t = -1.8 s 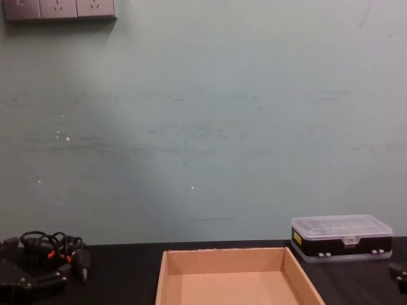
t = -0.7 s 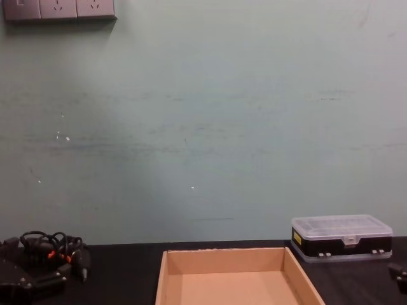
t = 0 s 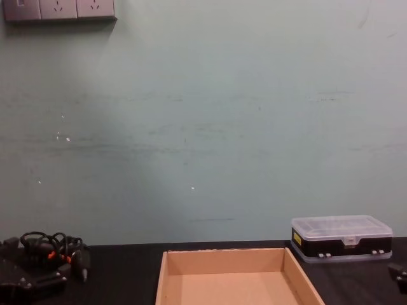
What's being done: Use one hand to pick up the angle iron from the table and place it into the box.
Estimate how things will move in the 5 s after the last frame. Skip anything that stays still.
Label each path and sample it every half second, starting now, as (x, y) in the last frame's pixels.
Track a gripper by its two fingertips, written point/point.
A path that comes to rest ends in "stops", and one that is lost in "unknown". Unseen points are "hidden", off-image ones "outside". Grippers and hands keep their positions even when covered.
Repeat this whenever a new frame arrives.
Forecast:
robot's right gripper: (394, 272)/outside (394, 272)/outside (396, 271)/outside outside outside outside outside outside outside outside (327, 285)/(341, 270)

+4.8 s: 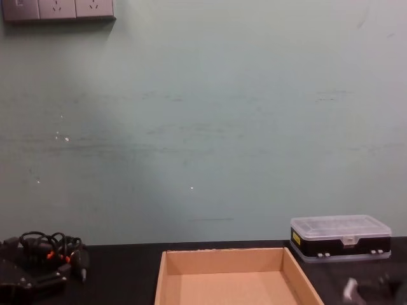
silver angle bracket: (357, 299) (320, 283) (283, 267) (269, 269) (268, 277) (268, 285) stops
robot's right gripper: outside/(359, 293) (296, 271)/(310, 257) (263, 260)/(278, 249) (253, 269)/(268, 258) (249, 271)/(271, 255) (244, 275)/(277, 251) (252, 265)/(286, 240) (278, 287)/(315, 258) outside outside outside

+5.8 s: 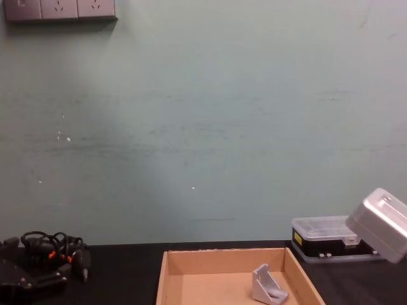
silver angle bracket: hidden hidden hidden (258, 266) (243, 278) (239, 291) (241, 299) (242, 304) stops
robot's right gripper: outside outside outside (252, 271)/(268, 258) (230, 280)/(246, 269) (224, 294)/(241, 283) (218, 297)/(246, 277) (215, 297)/(251, 272) (217, 289)/(254, 261) outside/(257, 302) outside

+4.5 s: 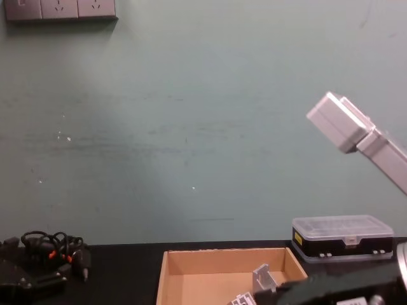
silver angle bracket: hidden hidden hidden hidden hidden hidden hidden hidden (194, 255) (198, 268) (201, 278)
robot's right gripper: outside/(257, 302) outside outside outside outside outside outside outside (195, 262)/(215, 246) (197, 268)/(216, 254) (199, 281)/(218, 268)

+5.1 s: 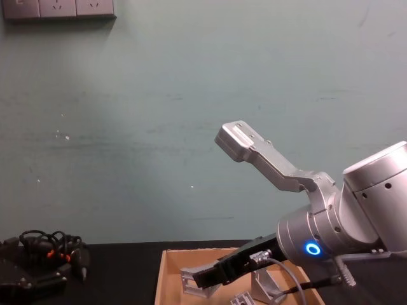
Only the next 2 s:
silver angle bracket: (201, 280) (203, 289) (205, 294) stops
robot's right gripper: (199, 281)/(218, 267) (191, 285)/(224, 262) (191, 274)/(227, 248) (233, 263)/(273, 237) (265, 280)/(309, 251)

